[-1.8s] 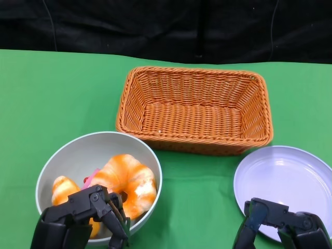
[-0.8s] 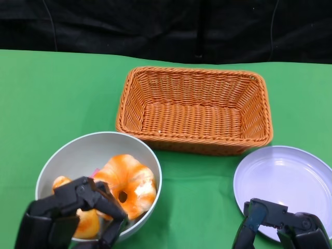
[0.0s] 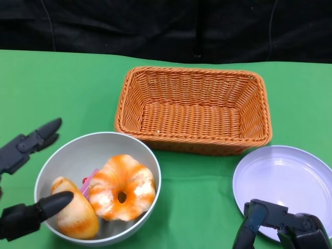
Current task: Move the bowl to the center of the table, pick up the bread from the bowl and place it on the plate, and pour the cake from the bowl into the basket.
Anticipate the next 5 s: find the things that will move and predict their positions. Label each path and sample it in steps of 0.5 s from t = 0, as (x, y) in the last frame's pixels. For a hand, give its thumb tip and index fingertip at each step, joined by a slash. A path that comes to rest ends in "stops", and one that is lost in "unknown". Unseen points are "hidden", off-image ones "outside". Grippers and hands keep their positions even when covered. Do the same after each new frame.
pale gray bowl: (99, 189) (99, 189) (110, 189) (122, 190) (135, 191) (156, 192) (177, 193) (182, 193) (181, 193) (181, 195) (181, 196)
ring-shaped bread: (123, 188) (123, 188) (134, 188) (146, 189) (159, 190) (178, 192) (198, 195) (204, 196) (199, 197) (199, 198) (200, 194)
golden croissant: (75, 209) (75, 209) (87, 210) (100, 210) (113, 211) (132, 212) (150, 213) (161, 215) (162, 217) (159, 221) (155, 225)
bright pink cake slice: (93, 184) (93, 184) (104, 185) (115, 185) (127, 186) (146, 187) (164, 188) (169, 189) (167, 189) (166, 192) (166, 193)
left robot hand: (73, 195)/(61, 119) (49, 183)/(21, 116) (56, 176)/(39, 136) (62, 169)/(57, 157) (72, 164)/(76, 173) (96, 164)/(99, 172) (119, 164)/(121, 170) (135, 173)/(127, 169) (137, 177)/(125, 164) stops
right robot hand: (247, 204)/(244, 244) (248, 205)/(244, 245) (249, 205)/(245, 246) (250, 205)/(245, 246) (245, 207)/(239, 239) (216, 216)/(206, 197) (187, 226)/(172, 155) (198, 220)/(177, 156) (192, 214)/(175, 162) (192, 209)/(179, 175) (194, 203)/(184, 178)

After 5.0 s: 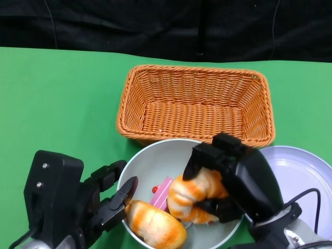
ring-shaped bread: (200, 194) (220, 173) (242, 159) (262, 154) (285, 161) (292, 174) (293, 195) (282, 192) hidden hidden (280, 192)
left robot hand: (136, 177)/(126, 161) (130, 175)/(119, 157) (120, 169)/(107, 147) (116, 167)/(99, 134) (121, 170)/(99, 114) (126, 177)/(104, 112) (127, 179)/(105, 114) (127, 180)/(105, 115) (127, 179)/(106, 114) (126, 177)/(105, 113) (125, 176)/(102, 113)
right robot hand: (194, 203)/(184, 178) (216, 182)/(210, 150) (237, 166)/(232, 131) (256, 160)/(251, 127) (279, 169)/(270, 138) (287, 179)/(276, 153) (286, 184)/(272, 160) (288, 189)/(283, 132) (231, 196)/(228, 121) (187, 216)/(177, 134) (169, 244)/(145, 175)

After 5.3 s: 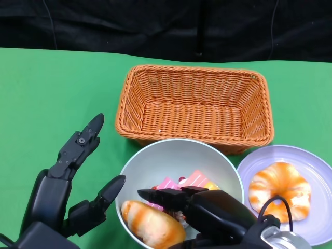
golden croissant: (154, 226) (151, 226) (157, 216) (167, 193) (190, 169) (231, 136) (273, 137) (301, 147) (314, 158) (315, 167) (309, 177)
chocolate cake slice: (180, 209) hidden hidden hidden (172, 209) stops
right robot hand: (166, 248)/(137, 192) (151, 245)/(130, 207) (156, 232)/(141, 215) (170, 207)/(157, 189) (196, 181)/(185, 160) (233, 150)/(226, 128) (271, 153)/(257, 135) (291, 163)/(281, 143) (296, 175)/(291, 160) (292, 179)/(286, 163) (287, 185)/(275, 159)

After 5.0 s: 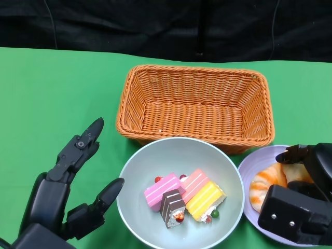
pale gray bowl: (181, 195) (181, 195) (181, 195) (181, 195) (181, 195) (181, 195) (181, 195) (181, 195) (181, 191) (181, 185) (179, 166)
golden croissant: (309, 177) (300, 185) (291, 193) (286, 197) stops
bright pink cake slice: (163, 191) (163, 191) (163, 191) (163, 191) (163, 191) (163, 191) (163, 191) (163, 191) (163, 188) (163, 184) (160, 167)
chocolate cake slice: (172, 209) (172, 209) (172, 209) (172, 209) (172, 209) (172, 209) (172, 209) (172, 209) (173, 205) (175, 200) (175, 183)
yellow cake slice: (206, 202) (206, 202) (206, 202) (206, 202) (206, 202) (206, 202) (206, 202) (206, 202) (207, 197) (208, 188) (209, 166)
salmon pink cake slice: (194, 185) (194, 185) (194, 185) (194, 185) (194, 185) (194, 185) (194, 185) (194, 185) (193, 180) (192, 172) (191, 152)
left robot hand: (123, 179)/(102, 118) (123, 178)/(102, 117) (123, 178)/(102, 117) (124, 177)/(102, 117) (126, 185)/(111, 121) (129, 211)/(134, 142) (127, 243)/(163, 179) (129, 247)/(168, 216) (138, 243)/(167, 222) (145, 238)/(162, 226) (149, 225)/(159, 212)
right robot hand: (287, 185)/(275, 159) (282, 184)/(278, 140) (276, 183)/(280, 122) (273, 181)/(282, 109) (269, 178)/(283, 103) (271, 173)/(282, 111) (287, 166)/(279, 139) (299, 171)/(288, 181) (301, 168)/(290, 187) stops

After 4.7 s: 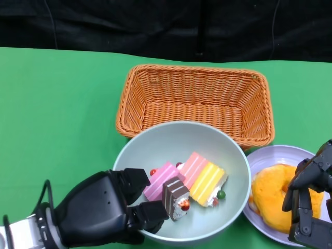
pale gray bowl: (181, 183) (177, 155) (193, 120) (200, 85) (185, 68) (165, 75) (167, 74) (163, 85) (164, 120) (157, 174) (156, 185)
bright pink cake slice: (162, 182) (158, 157) hidden hidden hidden hidden (162, 121) hidden hidden (162, 121) (162, 121)
chocolate cake slice: (175, 198) (174, 173) hidden hidden hidden hidden hidden hidden hidden (148, 115) (148, 115)
yellow cake slice: (209, 185) (210, 154) hidden hidden hidden hidden (188, 126) (188, 126) hidden (188, 126) (188, 126)
salmon pink cake slice: (192, 169) (190, 141) hidden hidden hidden hidden (190, 116) (190, 116) hidden (190, 116) (190, 116)
left robot hand: (148, 236)/(160, 227) (150, 218)/(158, 202) (172, 176)/(171, 134) (187, 130)/(177, 78) (176, 90)/(162, 61) (146, 71)/(141, 71) (140, 74)/(142, 74) (141, 102)/(136, 81) (145, 163)/(146, 125) (131, 228)/(151, 204) (128, 239)/(154, 221)
right robot hand: (301, 167)/(289, 188) (303, 166)/(292, 187) (291, 187)/(276, 203) (278, 202)/(263, 217) (267, 206)/(253, 227) (261, 208)/(246, 231) (262, 210)/(247, 236) (264, 211)/(249, 237) (265, 212)/(251, 238) (266, 212)/(253, 239) (268, 208)/(257, 236)

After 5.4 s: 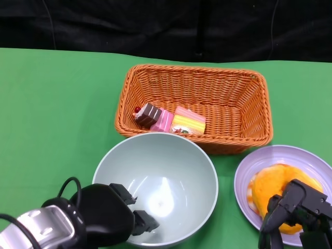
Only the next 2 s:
left robot hand: (127, 246)/(158, 226) (139, 248)/(177, 185) (135, 245)/(163, 196) (127, 240)/(141, 221) (122, 238)/(128, 236)
right robot hand: (271, 205)/(261, 232) (268, 196)/(256, 225) (261, 199)/(251, 231) (254, 203)/(247, 241) (249, 206)/(244, 246)

